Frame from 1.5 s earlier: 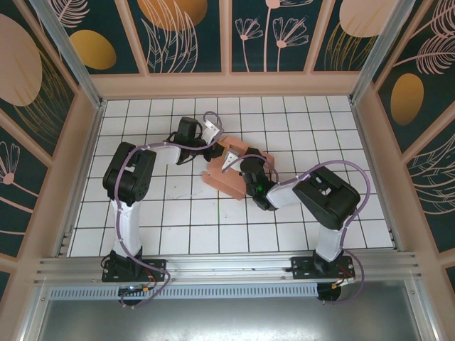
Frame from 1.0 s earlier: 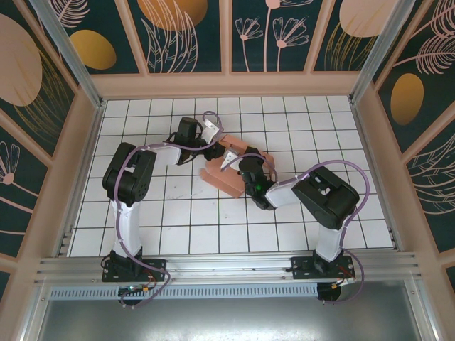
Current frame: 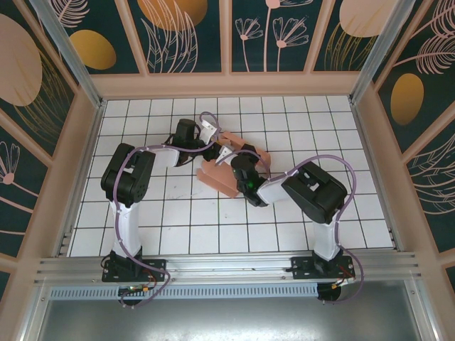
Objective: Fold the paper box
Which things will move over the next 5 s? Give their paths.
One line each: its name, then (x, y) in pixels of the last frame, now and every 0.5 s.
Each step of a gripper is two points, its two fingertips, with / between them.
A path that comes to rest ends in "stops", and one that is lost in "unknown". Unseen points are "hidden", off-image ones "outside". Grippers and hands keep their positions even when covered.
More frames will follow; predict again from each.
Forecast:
salmon-pink paper box: (232, 164) (232, 165) (232, 165) (231, 166) (233, 166) (231, 165) (228, 164) (228, 165) (230, 173) (224, 185) (221, 189)
robot's left gripper: (221, 145)/(225, 149) (220, 145)/(223, 147) (221, 145)/(223, 146) (220, 147)/(222, 148) (218, 154)/(220, 156) (219, 144)/(223, 147) (218, 141)/(225, 144) (224, 144)/(224, 145) (222, 154)/(222, 154) (214, 161)/(214, 161) (211, 168)/(211, 168)
robot's right gripper: (247, 145)/(247, 145) (246, 145)/(246, 145) (236, 148)/(244, 139) (239, 142)/(255, 133) (238, 128)/(252, 128) (233, 138)/(243, 138) (232, 139)/(241, 139) (231, 139)/(241, 139) (238, 131)/(249, 132) (226, 141)/(237, 142) (215, 154)/(225, 155)

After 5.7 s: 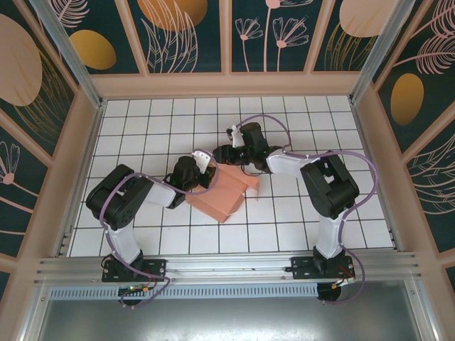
salmon-pink paper box: (221, 190) (221, 189) (223, 187) (226, 185) (224, 185) (230, 180) (235, 164) (237, 155) (236, 153) (238, 153) (241, 156)
robot's left gripper: (211, 165)/(214, 166) (214, 164)/(214, 164) (216, 163)/(216, 163) (217, 161)/(217, 161) (221, 159)/(222, 159) (221, 159)/(221, 159) (222, 147)/(222, 147) (223, 141)/(223, 141) stops
robot's right gripper: (213, 157)/(219, 157) (214, 156)/(221, 158) (215, 155)/(221, 158) (227, 140)/(234, 144) (226, 151)/(230, 153) (230, 147)/(238, 149) (277, 139)/(284, 144) (258, 149)/(263, 154) (256, 143)/(260, 147) (257, 143)/(260, 147) (257, 148)/(257, 148)

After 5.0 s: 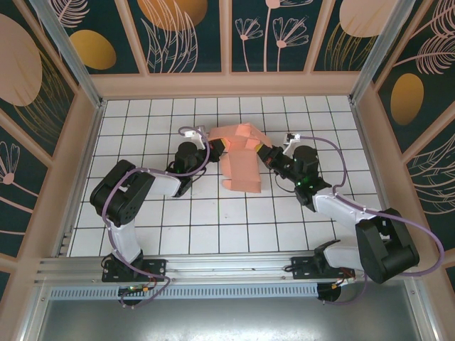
salmon-pink paper box: (241, 156) (239, 155) (236, 155) (229, 153) (227, 153) (226, 156) (225, 158) (223, 158) (224, 157) (225, 155) (229, 156)
robot's left gripper: (223, 141)/(223, 141) (222, 141)/(222, 141) (218, 142)/(218, 142) (207, 140)/(207, 140) (203, 140)/(204, 140) (202, 142)/(203, 142) (201, 144)/(202, 144) (201, 144)/(201, 144) (201, 144)/(201, 144) (201, 142)/(202, 142) (209, 144)/(209, 144)
robot's right gripper: (257, 148)/(257, 148) (258, 147)/(258, 147) (265, 140)/(273, 146) (236, 116)/(249, 118) (228, 124)/(237, 126) (226, 127)/(234, 129) (229, 126)/(240, 128) (224, 127)/(233, 128) (226, 126)/(229, 126) (226, 123)/(240, 124) (265, 112)/(277, 112)

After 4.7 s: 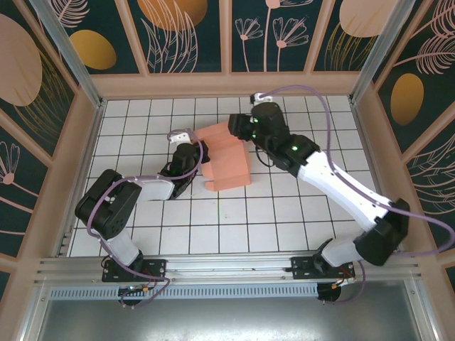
salmon-pink paper box: (225, 155) (231, 156) (233, 156) (233, 156) (235, 154) (241, 147) stops
robot's left gripper: (202, 143)/(202, 143) (214, 141)/(214, 141) (216, 141)/(217, 141) (216, 141)/(216, 141) (218, 140)/(218, 140) (222, 134)/(222, 134) (225, 134)/(226, 134) (223, 130)/(223, 130) stops
robot's right gripper: (234, 118)/(249, 118) (255, 129)/(266, 126) (246, 139)/(251, 134) (251, 140)/(258, 132) (253, 146)/(264, 136) (255, 161)/(268, 151) (267, 144)/(282, 136) (265, 146)/(279, 137) (268, 131)/(280, 122) (262, 121)/(268, 118) (250, 126)/(257, 121)

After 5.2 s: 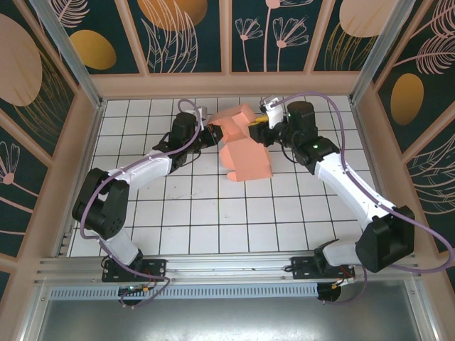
salmon-pink paper box: (242, 143) (242, 142) (242, 143) (243, 143) (243, 143) (243, 142) (243, 144) (239, 145) (235, 147) (216, 167) (200, 187)
robot's left gripper: (222, 131)/(222, 131) (220, 132)/(220, 132) (219, 134)/(219, 134) (219, 134)/(219, 134) (220, 132)/(220, 132) (220, 132)/(220, 132) (220, 133)/(220, 132) (221, 132)/(221, 132) (218, 132)/(218, 132) (198, 141)/(199, 141) (187, 164)/(190, 166)
robot's right gripper: (249, 126)/(256, 121) (249, 123)/(255, 119) (252, 119)/(254, 118) (253, 119)/(257, 117) (256, 114)/(257, 114) (254, 114)/(257, 112) (241, 122)/(261, 111) (245, 117)/(273, 106) (253, 111)/(279, 103) (258, 122)/(282, 115) (259, 134)/(282, 129)

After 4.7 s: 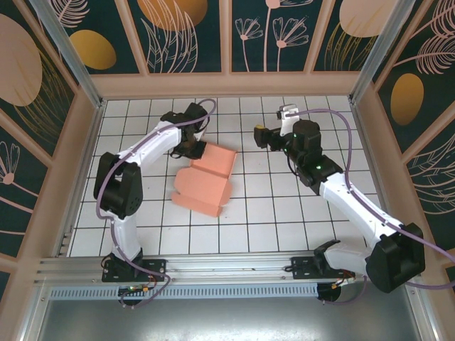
salmon-pink paper box: (205, 179) (197, 192) (197, 191) (198, 185) (199, 181) (200, 179) (201, 175) (216, 159) (225, 150) stops
robot's left gripper: (193, 155)/(193, 155) (184, 162)/(190, 165) (182, 157)/(190, 161) (188, 159)/(195, 162) (189, 148)/(201, 152) (144, 145)/(171, 141) (147, 153)/(173, 148) (152, 151)/(178, 146) (156, 151)/(180, 145) (158, 161)/(180, 150) (176, 167)/(198, 156)
robot's right gripper: (259, 126)/(283, 121) (260, 135)/(282, 130) (258, 136)/(280, 130) (254, 141)/(275, 134) (245, 145)/(264, 137) (217, 151)/(235, 140) (216, 154)/(234, 145) (248, 157)/(267, 154) (268, 159)/(287, 160) (238, 181)/(256, 176) (228, 180)/(246, 173)

